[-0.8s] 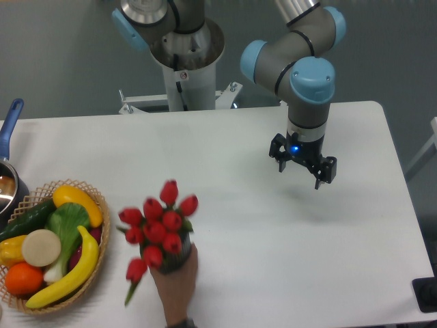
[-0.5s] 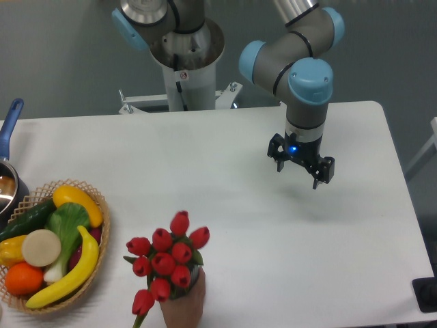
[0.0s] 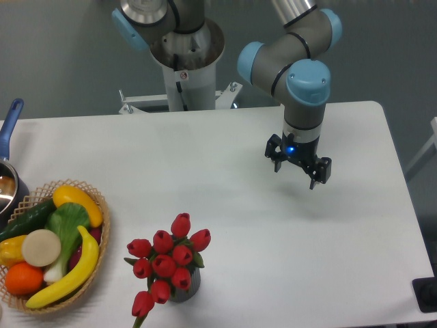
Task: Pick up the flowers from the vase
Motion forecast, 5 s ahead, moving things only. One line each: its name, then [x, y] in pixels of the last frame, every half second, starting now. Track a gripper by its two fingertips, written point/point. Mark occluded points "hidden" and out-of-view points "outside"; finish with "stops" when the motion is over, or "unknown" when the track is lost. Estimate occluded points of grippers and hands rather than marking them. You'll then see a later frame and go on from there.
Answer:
red tulip bouquet: [167, 266] [167, 266] [167, 266] [167, 266] [167, 266] [167, 266] [162, 262] [166, 261] [159, 249] [190, 231] [231, 212]
gripper: [309, 185]/[277, 169] [298, 205]/[264, 188] [266, 221]/[230, 198] [228, 236]/[194, 207] [200, 254]/[169, 221] [188, 274]/[158, 238] [162, 275]/[147, 255] [165, 266]/[163, 264] [151, 255]/[149, 253] [145, 240]/[142, 237] [185, 231]/[182, 229]

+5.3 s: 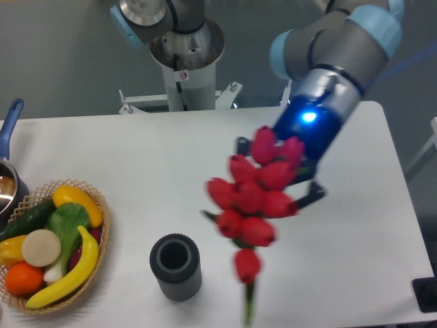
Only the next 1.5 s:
red tulip bouquet: [255, 202] [324, 210] [336, 212] [323, 216]
gripper: [240, 224]/[236, 222] [321, 227]/[319, 226] [334, 219]/[333, 218] [329, 211]/[327, 211]

